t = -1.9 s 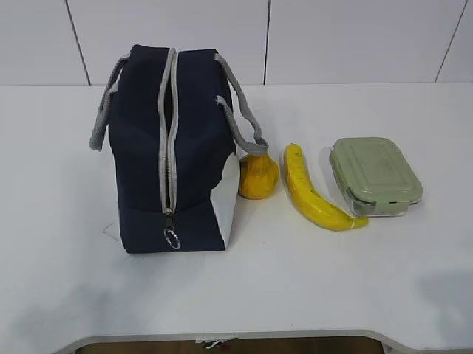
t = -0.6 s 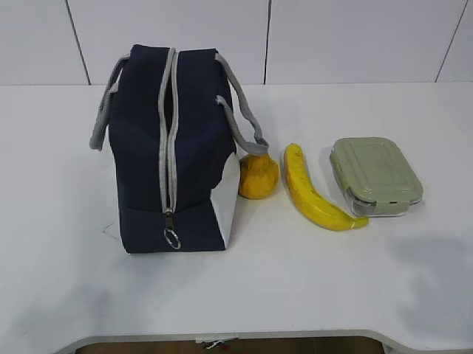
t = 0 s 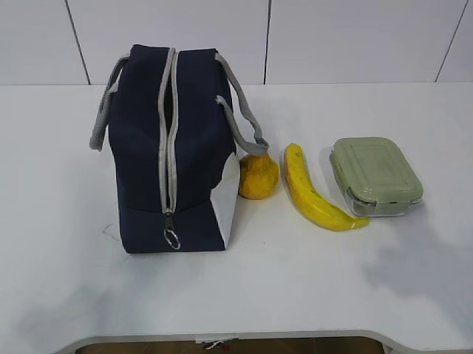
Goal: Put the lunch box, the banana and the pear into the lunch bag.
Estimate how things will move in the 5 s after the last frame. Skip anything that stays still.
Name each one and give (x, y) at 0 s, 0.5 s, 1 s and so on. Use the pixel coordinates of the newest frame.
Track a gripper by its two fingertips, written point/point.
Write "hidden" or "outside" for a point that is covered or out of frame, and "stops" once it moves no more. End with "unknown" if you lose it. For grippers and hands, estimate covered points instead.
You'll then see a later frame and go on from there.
robot's right gripper: outside (472, 202)/outside (442, 145)/outside (454, 148)/outside (430, 134)/(452, 141) (412, 151)/(433, 160) (407, 150)/(431, 163) (403, 148)/(427, 161) (397, 128)/(418, 143) (416, 133)/(437, 150) (414, 141)/(435, 157)

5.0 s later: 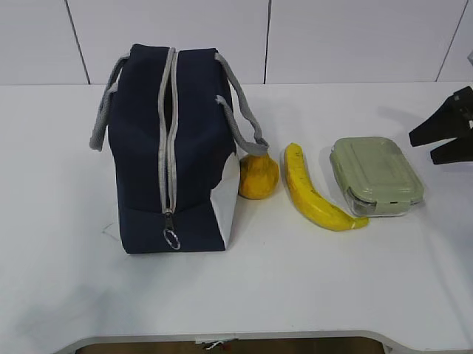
green-lidded lunch box: (376, 176) (376, 176) (376, 176) (372, 176) (371, 176) (370, 176) (370, 176) (369, 175) (375, 170) (372, 154) (340, 118)
robot's right gripper: (414, 140)/(435, 156) (408, 156)/(428, 172) (403, 155)/(422, 171) (387, 164)/(405, 180) (387, 164)/(402, 178) (388, 163)/(399, 174) (388, 163)/(399, 173) (388, 160)/(399, 172) (392, 157)/(405, 169) (392, 139)/(404, 152) (360, 105)/(372, 119)

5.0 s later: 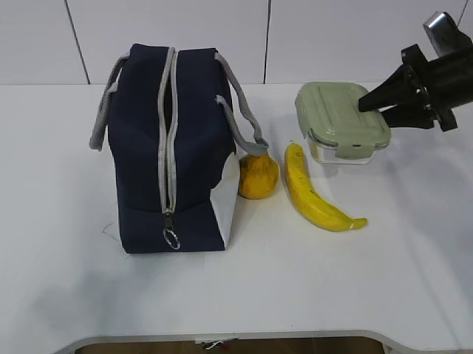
navy lunch bag: (174, 150) (174, 150) (174, 150) (174, 150) (176, 151) (178, 140) (178, 134) (176, 133) (174, 135) (170, 140) (170, 144)
green-lidded lunch box: (342, 122) (315, 80) (269, 63) (222, 47) (207, 39) (209, 47) (232, 74) (214, 97) (189, 117) (175, 134) (171, 144)
robot's left gripper: outside outside (2, 147)/(21, 138) (66, 99)/(83, 90) (126, 120)/(141, 113) (135, 90)/(135, 90) (134, 79)/(134, 79) (134, 77)/(135, 77) (136, 78)/(136, 78) (127, 92)/(127, 92) (130, 113)/(130, 113)
robot's right gripper: (362, 108)/(374, 122) (337, 66)/(346, 85) (280, 23)/(290, 45) (236, 23)/(248, 46) (234, 20)/(247, 42) (231, 22)/(244, 44) (257, 60)/(274, 72) (212, 80)/(231, 90) (195, 108)/(213, 119) (187, 126)/(203, 137) (187, 141)/(203, 152)

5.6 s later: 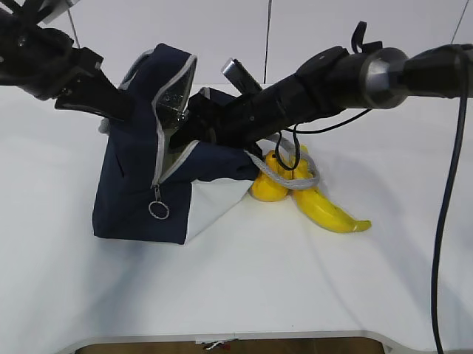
yellow banana: (318, 199) (318, 199) (318, 199) (318, 199) (318, 199) (318, 199) (318, 199) (317, 182) (313, 134) (310, 86) (252, 106)
robot's left gripper: (129, 112)/(129, 112) (129, 112)/(129, 112) (129, 112)/(129, 112) (129, 112)/(129, 112) (129, 112)/(129, 112) (129, 113)/(129, 113) (129, 115)/(129, 115) (129, 115)/(129, 115) (129, 115)/(129, 115) (131, 120)/(131, 120) (151, 94)/(151, 94)
robot's right gripper: (177, 145)/(200, 161) (176, 123)/(203, 135) (193, 79)/(222, 87) (250, 65)/(282, 63) (306, 138)/(338, 127) (303, 174)/(333, 164) (300, 193)/(328, 183) (300, 208)/(326, 199) (322, 201)/(337, 193) (313, 106)/(332, 101) (220, 100)/(237, 102)

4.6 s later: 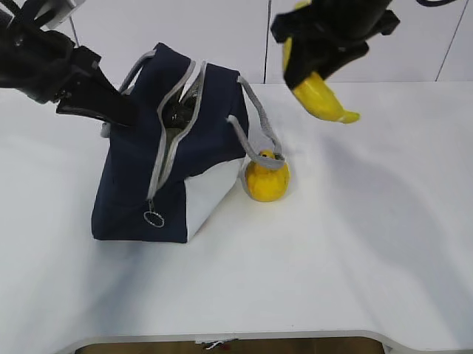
navy lunch bag: (170, 145) (174, 144) (174, 142) (174, 139) (171, 139) (169, 138) (170, 137) (170, 137) (170, 138) (169, 138) (161, 139)
yellow banana: (309, 76) (237, 114) (202, 115) (203, 93) (212, 90) (211, 97) (190, 85) (171, 64) hidden hidden hidden
robot's left gripper: (133, 118)/(133, 118) (151, 93)/(151, 93) (151, 94)/(151, 94) (151, 97)/(151, 97) (144, 94)/(144, 94) (128, 85)/(128, 85) (128, 82)/(128, 82) (128, 82)/(128, 82) (129, 86)/(129, 86) (129, 86)/(129, 86) (122, 92)/(122, 92)
robot's right gripper: (293, 84)/(312, 81) (214, 111)/(231, 114) (187, 106)/(203, 112) (189, 73)/(205, 80) (211, 84)/(227, 89) (201, 83)/(219, 90) (172, 66)/(191, 76) (151, 72)/(168, 80) (164, 104)/(179, 108) (155, 112)/(186, 120) (203, 72)/(235, 69)

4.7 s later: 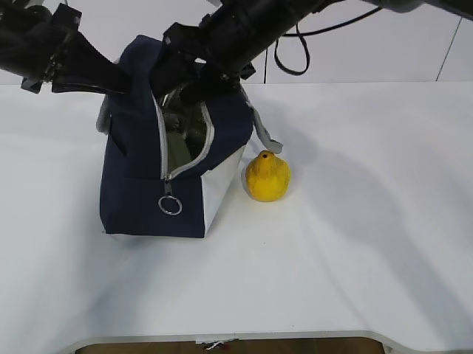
navy lunch bag: (169, 139) (157, 140) (150, 141) (147, 142) (146, 142) (146, 142) (146, 142) (146, 142) (146, 142) (149, 140) (153, 137)
green-lidded lunch box: (169, 162) (155, 164) (147, 166) (144, 167) (143, 167) (143, 167) (143, 167) (143, 167) (143, 167) (146, 165) (149, 163)
yellow pear: (268, 178) (268, 178) (268, 178) (268, 178) (268, 178) (269, 179) (278, 184) (285, 154) (291, 80) (211, 73) (165, 112)
robot's left gripper: (129, 85)/(129, 85) (107, 97)/(107, 97) (81, 104)/(81, 104) (81, 104)/(81, 104) (81, 106)/(81, 106) (82, 108)/(82, 108) (82, 109)/(82, 109) (82, 109)/(82, 109) (82, 109)/(82, 109) (92, 97)/(92, 97) (95, 90)/(95, 90)
robot's right gripper: (152, 92)/(184, 100) (235, 54)/(269, 47) (273, 110)/(308, 99) (268, 159)/(299, 147) (254, 160)/(283, 149) (250, 164)/(278, 151) (257, 165)/(276, 155) (274, 159)/(289, 151) (291, 64)/(310, 57) outside (170, 84)/(187, 89)

